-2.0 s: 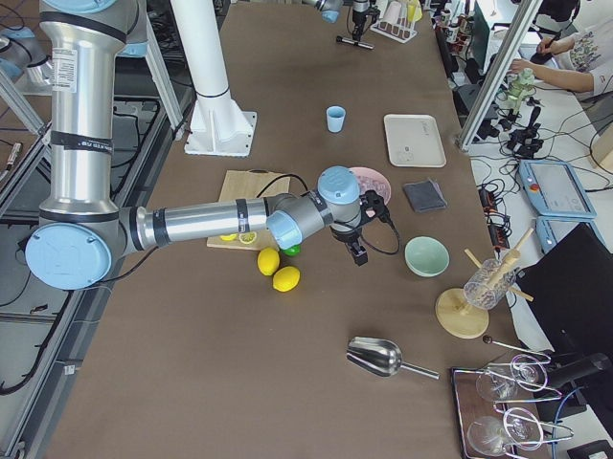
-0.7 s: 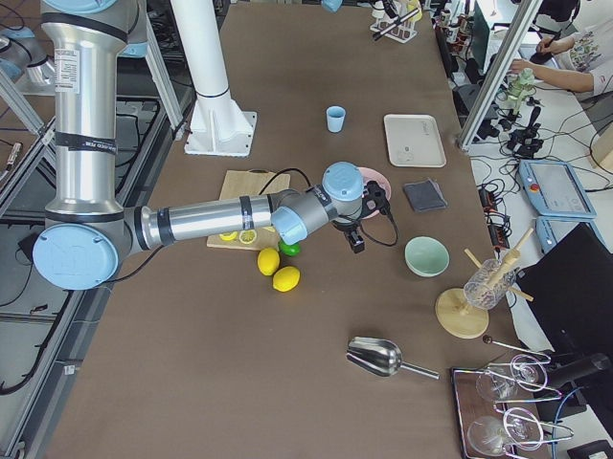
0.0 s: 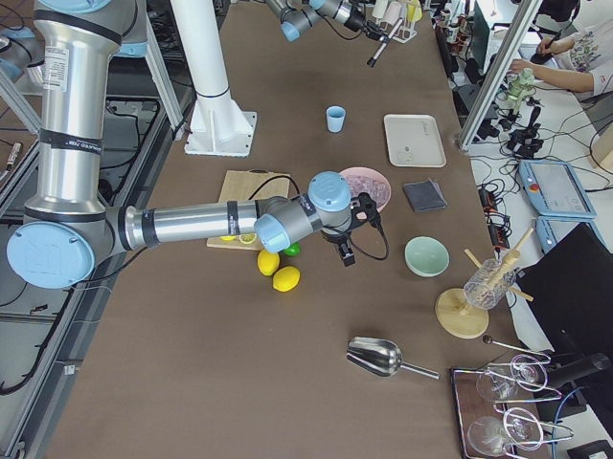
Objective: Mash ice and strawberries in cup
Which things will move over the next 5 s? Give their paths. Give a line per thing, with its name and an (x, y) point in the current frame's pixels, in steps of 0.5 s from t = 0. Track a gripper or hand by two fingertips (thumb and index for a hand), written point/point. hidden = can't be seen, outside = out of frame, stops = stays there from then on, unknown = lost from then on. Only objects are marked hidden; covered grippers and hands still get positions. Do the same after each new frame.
steel muddler with black tip: (384, 44) (372, 59) (361, 73) (355, 81) (349, 89) (345, 93) (346, 92) (347, 91) (348, 92) (349, 90) (366, 68)
robot's left gripper: (387, 41)/(387, 43) (375, 59)/(375, 61) (362, 72)/(362, 75) (356, 81)/(356, 84) (347, 87)/(346, 91) (345, 93)/(344, 96) (350, 84)/(350, 87) (349, 87)/(349, 90) (347, 91)/(347, 94) (349, 89)/(349, 92) (369, 68)/(369, 70)
robot's right gripper: (334, 231)/(347, 258) (330, 244)/(342, 273) (342, 231)/(353, 262) (347, 226)/(359, 256) (349, 223)/(361, 252) (349, 225)/(361, 255) stops

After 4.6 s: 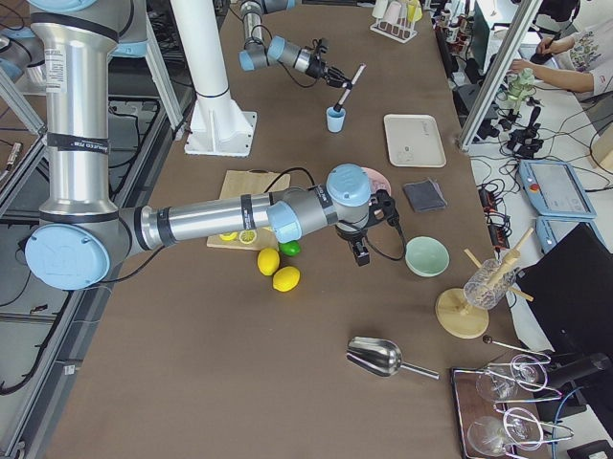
steel muddler with black tip: (350, 88) (370, 63) (379, 46) (367, 43) (355, 40) (349, 40) (346, 41) (346, 44) stops
human hand on the right: (543, 51)/(538, 51) (543, 51)/(538, 51) (543, 51)/(538, 51) (543, 51)/(538, 51) (542, 51)/(537, 51) (542, 51)/(537, 51) (542, 52)/(536, 52) (538, 52)/(532, 52) (534, 53)/(527, 52) stops
robot's left gripper: (350, 86)/(350, 89) (376, 64)/(376, 67) (382, 37)/(382, 39) (362, 32)/(362, 34) (354, 41)/(353, 44) (349, 41)/(348, 44) (346, 42)/(346, 45) (351, 39)/(348, 47) (364, 13)/(364, 21) outside outside
robot's right gripper: (347, 230)/(360, 259) (347, 229)/(359, 257) (344, 229)/(357, 258) (344, 231)/(356, 260) (344, 235)/(356, 263) (345, 233)/(358, 262) (348, 230)/(361, 258) (348, 232)/(360, 260) (350, 238)/(362, 267) (349, 246)/(359, 276) (351, 252)/(360, 282)

